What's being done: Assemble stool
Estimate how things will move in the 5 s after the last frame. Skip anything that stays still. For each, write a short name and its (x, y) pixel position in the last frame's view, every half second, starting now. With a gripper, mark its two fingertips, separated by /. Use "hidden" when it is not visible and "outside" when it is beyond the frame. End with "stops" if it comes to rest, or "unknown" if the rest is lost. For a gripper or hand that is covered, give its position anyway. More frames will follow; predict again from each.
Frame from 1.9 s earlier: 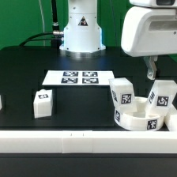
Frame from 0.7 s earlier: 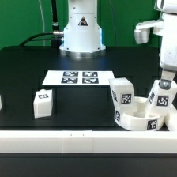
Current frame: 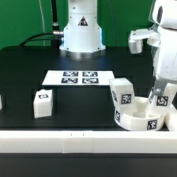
white stool leg: (123, 95) (122, 95) (121, 93) (121, 90) (121, 89) (123, 88) (127, 86) (132, 86) (133, 87) stops
white stool leg: (161, 98) (160, 98) (156, 99) (153, 99) (150, 100) (144, 100) (137, 100) (131, 98) (127, 99) (125, 100) (125, 100)
gripper: (158, 93)/(157, 87) (156, 93)/(157, 87) (145, 92)/(153, 88) (142, 91)/(156, 89) (141, 90)/(159, 90) (137, 89)/(156, 91) (133, 88)/(151, 93) (131, 87)/(144, 93) (128, 84)/(147, 95) (115, 67)/(142, 76) (96, 60)/(125, 69)

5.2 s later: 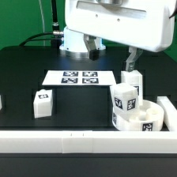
gripper: (95, 60)/(125, 69) (61, 68)/(93, 75) (47, 73)/(79, 79) (20, 79)/(50, 85) (18, 79)/(50, 82) (22, 79)/(53, 81) (29, 83)/(61, 84) (25, 85)/(57, 84) (24, 86)/(56, 84) (24, 96)/(56, 95) (27, 106)/(57, 105)

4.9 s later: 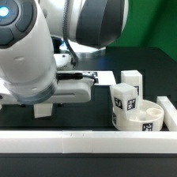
white stool leg: (43, 103) (43, 103) (42, 102) (42, 91) (43, 75) (49, 66) (53, 57) (77, 47) (88, 45) (117, 43) (140, 46)
gripper: (26, 105)/(57, 104) (30, 107)/(55, 106) (34, 107)/(49, 106) (38, 82)/(54, 83) (38, 70)/(55, 72) (42, 63)/(61, 65) (45, 54)/(65, 56) (71, 41)/(91, 41) (74, 40)/(95, 40) (122, 33)/(144, 30) (129, 37)/(150, 35)

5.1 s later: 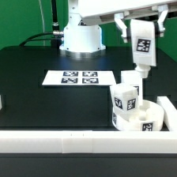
white stool leg: (143, 47) (156, 53) (160, 69) (159, 79) (160, 84) (161, 87) (160, 88) (158, 88) (156, 90) (157, 92) (157, 93)
gripper: (136, 39)/(156, 36) (146, 46)/(166, 43) (151, 63)/(170, 61) (151, 72)/(170, 71) (152, 78)/(171, 76) (153, 81)/(171, 80) (152, 82)/(170, 80) (149, 82)/(167, 80) (149, 83)/(167, 82) (149, 86)/(167, 85) (150, 87)/(168, 86)

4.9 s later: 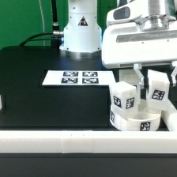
white stool leg: (158, 93) (156, 93) (151, 95) (150, 95) (147, 94) (145, 94) stops
gripper: (150, 87)/(168, 86) (147, 89)/(169, 87) (140, 87)/(175, 86) (137, 79)/(173, 78) (133, 69)/(170, 67) (133, 68)/(170, 66) (131, 67)/(168, 65) (131, 69)/(168, 68) (132, 71)/(167, 67) (130, 69)/(164, 65) (125, 68)/(159, 63)

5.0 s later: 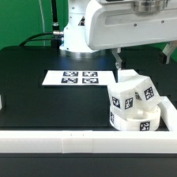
white round stool seat: (135, 115) (135, 115) (135, 115) (135, 115) (135, 115) (136, 116) (137, 116) (137, 117) (138, 117) (141, 119) (142, 119)
white stool leg: (129, 87) (129, 87) (129, 87) (129, 87) (129, 87) (130, 88) (131, 88) (132, 89) (132, 89) (138, 90) (138, 90)
white stool leg: (123, 100) (123, 100) (123, 100) (123, 100) (123, 100) (123, 100) (124, 101) (124, 101) (125, 102) (127, 103) (127, 103)
white stool leg: (144, 94) (144, 94) (144, 94) (144, 94) (144, 94) (144, 94) (145, 94) (144, 94) (145, 95) (148, 96) (148, 96)
gripper: (125, 68)/(159, 63) (129, 71)/(150, 61) (133, 73)/(141, 61) (139, 77)/(134, 63) (146, 83)/(137, 69) (143, 85)/(135, 70) (143, 91)/(135, 75) (140, 92)/(133, 77) (141, 93)/(134, 77) (144, 94)/(138, 78) (145, 94)/(140, 78)

